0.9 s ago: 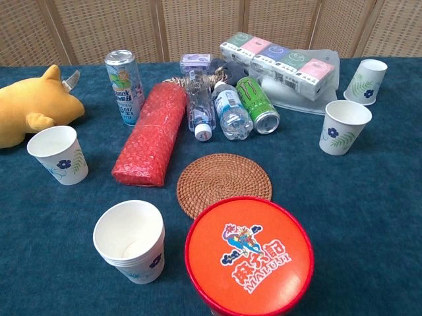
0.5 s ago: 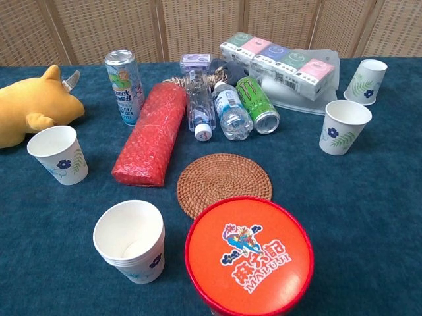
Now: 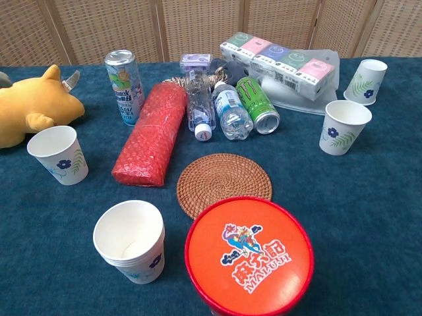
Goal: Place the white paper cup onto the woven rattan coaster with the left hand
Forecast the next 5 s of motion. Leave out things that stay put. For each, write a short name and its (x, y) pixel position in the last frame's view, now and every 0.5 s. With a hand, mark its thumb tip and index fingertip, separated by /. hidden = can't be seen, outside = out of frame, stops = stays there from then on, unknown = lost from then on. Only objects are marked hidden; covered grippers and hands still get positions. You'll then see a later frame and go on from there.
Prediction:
white paper cup with floral print: (59, 155) (59, 155) (59, 155) (65, 149) (116, 127) (173, 124) (218, 147) (228, 161) (230, 163) (229, 164) (225, 164)
silver five-fingered robot hand: (0, 151)/(12, 85) (35, 171)/(69, 105) (63, 172)/(93, 111) (73, 161)/(98, 113) (124, 138)/(149, 85) (180, 134)/(206, 80) (227, 158)/(255, 108) (237, 175)/(264, 127) (233, 179)/(263, 126) (210, 153)/(246, 84) (184, 115)/(224, 38)

